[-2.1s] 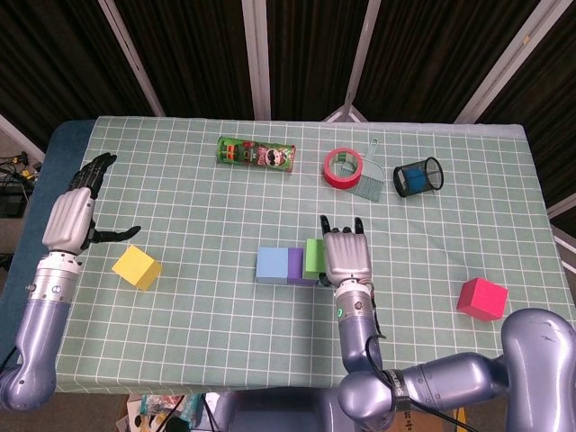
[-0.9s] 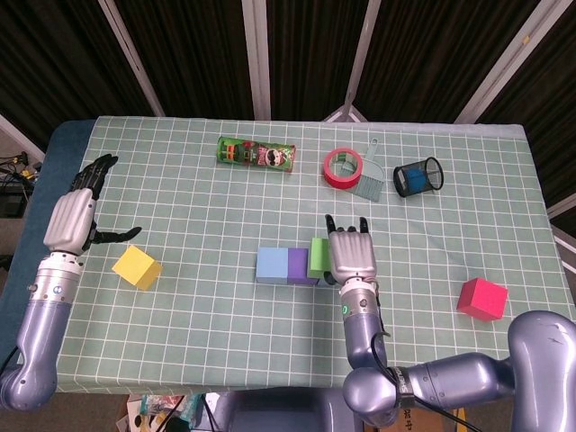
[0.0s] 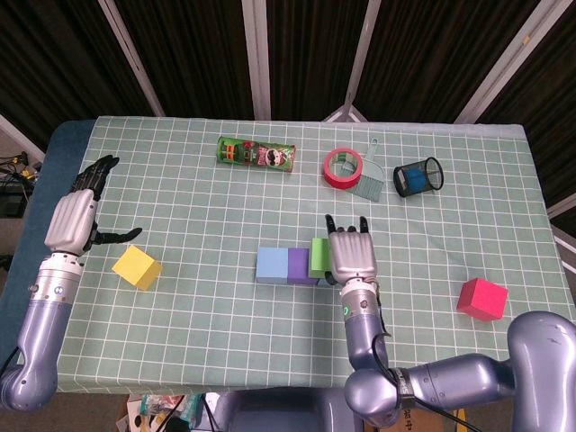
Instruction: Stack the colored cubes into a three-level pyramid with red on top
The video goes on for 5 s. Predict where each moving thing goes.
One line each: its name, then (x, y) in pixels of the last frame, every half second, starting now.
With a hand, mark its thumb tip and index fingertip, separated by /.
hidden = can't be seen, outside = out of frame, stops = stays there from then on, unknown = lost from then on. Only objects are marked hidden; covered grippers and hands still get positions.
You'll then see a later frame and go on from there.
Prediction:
left robot hand: (141, 229)/(118, 158) (141, 229)/(119, 159) (141, 229)/(119, 159) (141, 230)/(119, 159) (141, 229)/(118, 159) (140, 229)/(118, 158) (140, 229)/(118, 158) (140, 229)/(118, 158) (140, 230)/(117, 159) (141, 231)/(120, 160) (145, 238)/(128, 169)
right robot hand: (328, 274)/(328, 215) (326, 274)/(326, 216) (325, 275)/(325, 217) (326, 275)/(326, 216) (326, 275)/(326, 217) (326, 276)/(326, 218) (325, 278)/(325, 220) (325, 283)/(324, 225) (328, 285)/(325, 227) (365, 281)/(367, 223) (425, 272)/(437, 213)

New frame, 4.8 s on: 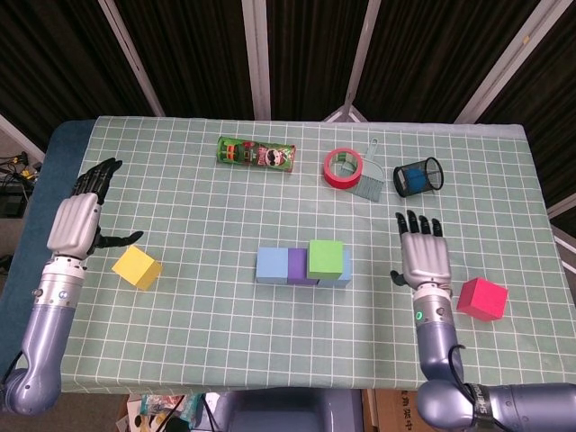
yellow cube: (137, 267) (137, 267) (137, 267) (137, 267) (137, 268) (140, 268) (143, 267) (142, 266) (142, 266) (149, 264) (169, 243)
left robot hand: (142, 232)/(121, 162) (147, 244)/(136, 177) (134, 260)/(135, 194) (113, 283)/(127, 222) (118, 290)/(138, 234) (140, 285)/(159, 231) (149, 284)/(166, 229) (137, 282)/(154, 226) (139, 283)/(156, 228) (146, 278)/(164, 227) (166, 258)/(184, 205)
right robot hand: (392, 272)/(398, 213) (463, 271)/(481, 213) (492, 273)/(515, 215) (489, 274)/(513, 218) (486, 275)/(512, 220) (485, 276)/(512, 222) (484, 277)/(511, 223) (482, 277)/(509, 224) stops

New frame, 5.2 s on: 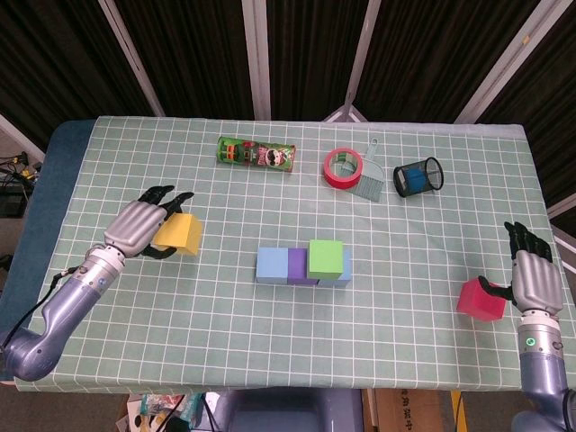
yellow cube: (178, 233) (227, 235) (257, 244) (266, 250) (273, 255) (280, 257) (283, 257) (286, 258) (288, 258) stops
left robot hand: (176, 248)/(193, 193) (227, 251)/(246, 196) (258, 259)/(278, 205) (268, 265)/(288, 211) (275, 270)/(294, 216) (282, 272)/(299, 218) (286, 273)/(302, 219) (289, 273)/(305, 219) (291, 273)/(308, 218) stops

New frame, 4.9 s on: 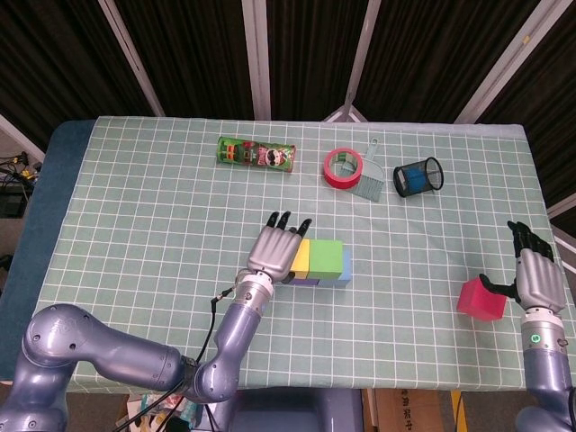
left robot hand: (293, 273)/(311, 220) (294, 273)/(311, 220) (295, 274)/(312, 220) (296, 274)/(312, 220) (297, 274)/(314, 221) (296, 272)/(313, 222) (290, 278)/(308, 223) (275, 281)/(292, 221) (259, 281)/(275, 222) (264, 285)/(280, 229) (268, 288)/(284, 233)

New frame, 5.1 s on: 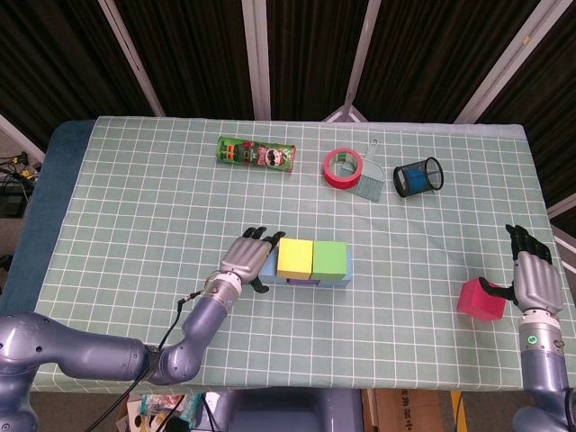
left robot hand: (268, 289)/(284, 233) (269, 289)/(287, 234) (264, 285)/(280, 229) (249, 274)/(263, 215) (190, 263)/(193, 198) (148, 278)/(143, 212) (148, 282)/(142, 214) (146, 283)/(140, 217) (144, 277)/(136, 210) stops
right robot hand: (480, 278)/(507, 226) (480, 278)/(506, 226) (481, 278)/(507, 225) (483, 277)/(509, 224) (485, 279)/(508, 225) (488, 289)/(504, 232) (483, 297)/(496, 240) (478, 302)/(489, 246) (474, 315)/(481, 260) (480, 320)/(488, 266) (480, 314)/(489, 261)

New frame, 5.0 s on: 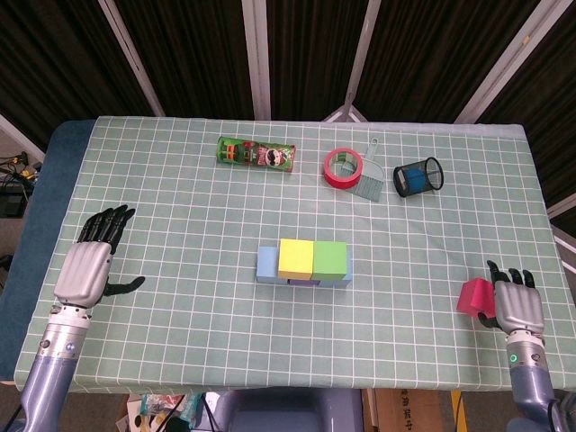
red cube: (481, 299) (481, 300) (472, 293) (457, 277) (412, 254) (366, 246) (340, 253) (322, 248) (317, 245) stops
left robot hand: (144, 278)/(135, 210) (146, 278)/(136, 210) (144, 276)/(134, 208) (144, 279)/(138, 210) (142, 275)/(135, 207) (138, 272)/(130, 203) (133, 266)/(121, 194) stops
right robot hand: (480, 314)/(489, 261) (481, 312)/(491, 260) (472, 308)/(483, 253) (458, 294)/(465, 232) (415, 271)/(415, 206) (368, 263)/(364, 198) (342, 269)/(337, 205) (324, 265)/(320, 201) (319, 261)/(312, 198) (319, 264)/(311, 200) (315, 265)/(307, 201)

